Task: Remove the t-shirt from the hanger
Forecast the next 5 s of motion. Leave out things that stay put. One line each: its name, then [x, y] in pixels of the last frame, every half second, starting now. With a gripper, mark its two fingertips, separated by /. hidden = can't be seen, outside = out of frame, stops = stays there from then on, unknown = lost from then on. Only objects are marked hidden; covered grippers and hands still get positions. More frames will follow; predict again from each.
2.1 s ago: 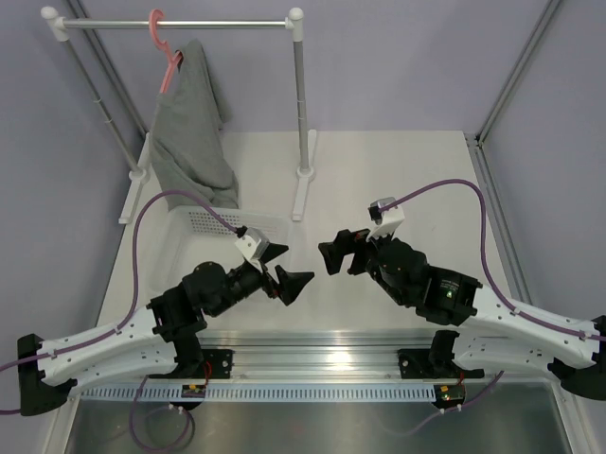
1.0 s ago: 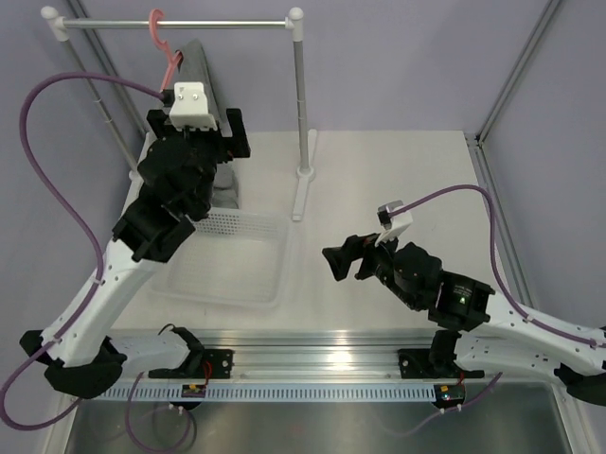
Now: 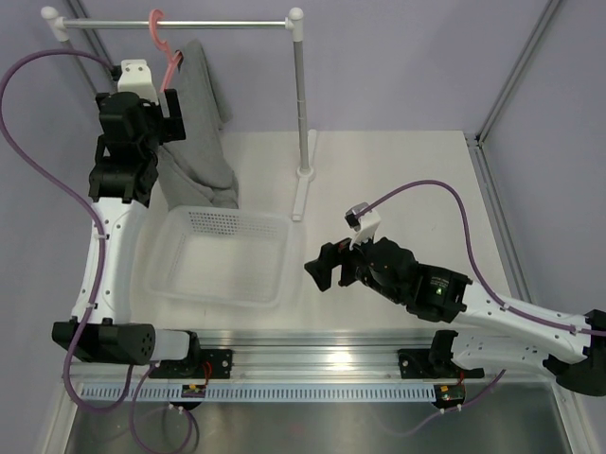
grey t-shirt: [192, 140] [192, 141] [190, 146] [186, 144] [188, 142] [196, 160] [212, 153] [260, 159] [305, 178] [347, 206] [366, 245]
pink plastic hanger: [172, 81] [171, 82] [161, 80] [156, 70] [163, 72] [176, 95] [197, 94] [251, 112] [302, 122] [370, 160] [402, 220]
robot's left gripper: [132, 118]/[174, 115] [153, 124]/[176, 124] [158, 120]/[159, 120] [153, 106]/[154, 106] [151, 103]/[152, 103] [163, 137]/[164, 137] [172, 155]/[173, 156] [191, 189]/[192, 190] [230, 176]/[231, 176] [309, 190]/[309, 191] [334, 245]/[334, 246]
robot's right gripper: [307, 264]/[336, 249] [305, 266]/[335, 250] [304, 267]/[332, 251] [301, 268]/[330, 252] [303, 267]/[332, 252] [304, 266]/[333, 249] [313, 254]/[344, 237] [358, 246]/[383, 227] [401, 231]/[424, 204] [398, 216]/[434, 201] [376, 208]/[415, 193]

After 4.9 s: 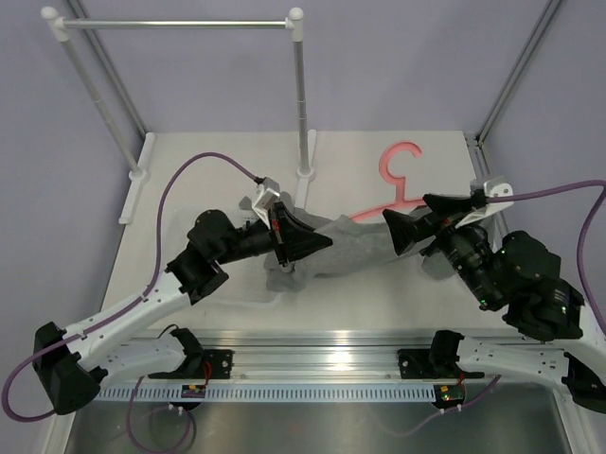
grey t-shirt: [365, 244] [371, 251] [384, 261] [402, 263] [417, 271] [430, 278] [409, 265] [384, 250] [380, 239] [384, 244] [382, 257]
pink plastic hanger: [399, 216] [415, 237] [440, 246] [472, 250] [502, 262] [502, 247] [480, 211] [434, 160] [422, 127] [424, 142] [399, 167]
robot's left gripper: [332, 238]/[332, 239] [338, 260]/[338, 261] [335, 247]/[339, 276] [319, 263]/[319, 263] [298, 233]/[299, 233] [295, 215]/[295, 215] [307, 207]/[308, 207] [313, 213]/[313, 214] [321, 217]/[321, 217] [325, 217]/[327, 218] [319, 198]/[343, 217]
robot's right gripper: [385, 208]/[423, 194] [387, 202]/[402, 198] [417, 205]/[422, 204] [453, 203]/[457, 202] [486, 212]/[491, 211] [510, 214]/[513, 214] [495, 191]/[497, 191] [433, 125]/[437, 125] [434, 97]/[438, 98] [441, 116]/[445, 116] [400, 149]/[403, 149]

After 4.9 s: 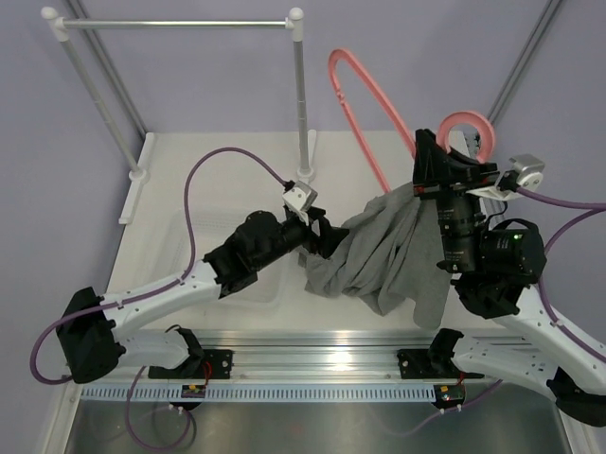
grey t-shirt: [383, 253] [377, 267] [372, 263] [367, 253] [373, 245] [375, 248] [372, 248] [363, 248] [356, 246] [347, 249] [347, 248]
pink plastic hanger: [408, 159] [374, 192] [363, 185] [354, 170] [345, 171] [336, 195] [333, 201] [327, 199] [314, 194] [298, 193] [288, 191]
robot's left gripper: [326, 212]/[348, 229] [302, 183]/[327, 205] [307, 184]/[313, 188] [293, 169]/[306, 173] [274, 163]/[304, 184] [290, 174]/[312, 207] [309, 208]/[309, 209] [309, 206]/[310, 207] [296, 198]/[296, 199] [286, 202]/[287, 202] [282, 199]/[283, 200]
robot's right gripper: [421, 128]/[425, 128] [370, 169]/[373, 168] [358, 166]/[360, 165] [334, 146]/[336, 145] [329, 138]/[331, 136] [320, 181]/[321, 179] [318, 186]/[318, 184] [317, 187]/[319, 172] [318, 173]/[331, 154] [327, 169]/[347, 158] [349, 165]/[349, 165]

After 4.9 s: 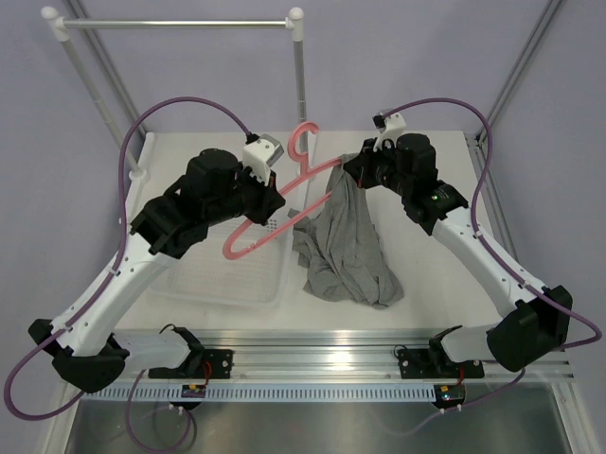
pink plastic hanger: [294, 193] [266, 185] [252, 168] [240, 147] [229, 106] [215, 89] stops
robot's left gripper: [284, 200]/[284, 200] [253, 194]/[254, 194] [235, 193]/[237, 194] [234, 156]/[235, 156] [224, 115]/[225, 115] [208, 93]/[209, 93] [207, 87]/[209, 87] [202, 84]/[222, 86] [178, 107]/[218, 101] [270, 151]/[309, 164] [325, 233]/[352, 253]
robot's right gripper: [347, 166]/[347, 166] [376, 170]/[376, 170] [353, 228]/[374, 231] [346, 232]/[377, 234] [353, 224]/[382, 223] [361, 235]/[388, 230] [361, 237]/[387, 231] [363, 238]/[389, 231] [365, 240]/[390, 232] [397, 234]/[425, 232] [455, 240]/[479, 242]

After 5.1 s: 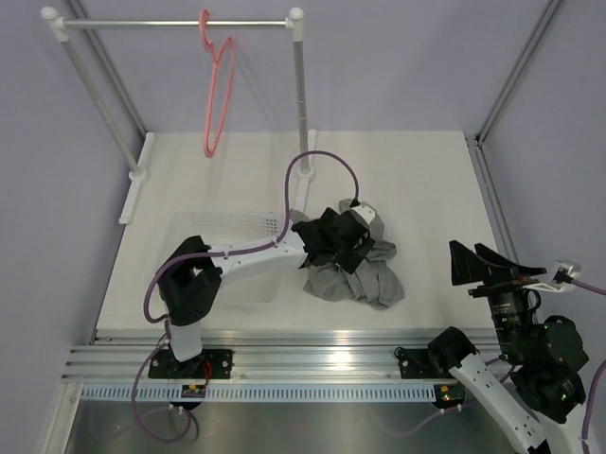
grey t-shirt: [347, 256] [351, 257] [360, 255] [272, 187] [198, 224] [227, 230] [222, 246] [223, 256] stops
robot's left gripper: [325, 240]/[352, 259] [338, 256]/[360, 269] [365, 246]/[365, 247] [269, 163]/[271, 164] [187, 191]/[189, 191] [223, 204]/[224, 204] [195, 231]/[228, 218] [201, 203]/[236, 191] [194, 215]/[226, 205] [206, 226]/[206, 226] [192, 247]/[198, 242]
robot's right gripper: [455, 239]/[479, 242] [452, 239]/[476, 242] [451, 239]/[475, 242] [450, 239]/[475, 241] [448, 238]/[472, 241] [443, 236]/[469, 239] [439, 234]/[466, 237] [395, 225]/[426, 227] [390, 232]/[419, 229] stops

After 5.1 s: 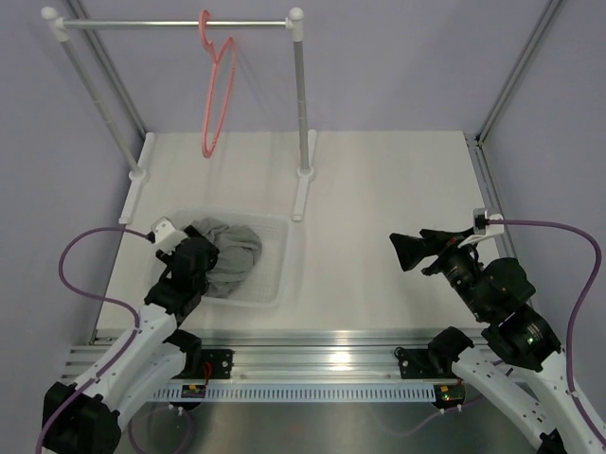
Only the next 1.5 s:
robot's left gripper: [187, 252]/[204, 238] [196, 213]/[227, 199] [268, 221]/[297, 230] [272, 221]/[297, 239]
robot's right gripper: [393, 233]/[421, 229] [393, 233]/[421, 229] [367, 232]/[398, 231] [368, 227]/[399, 227]

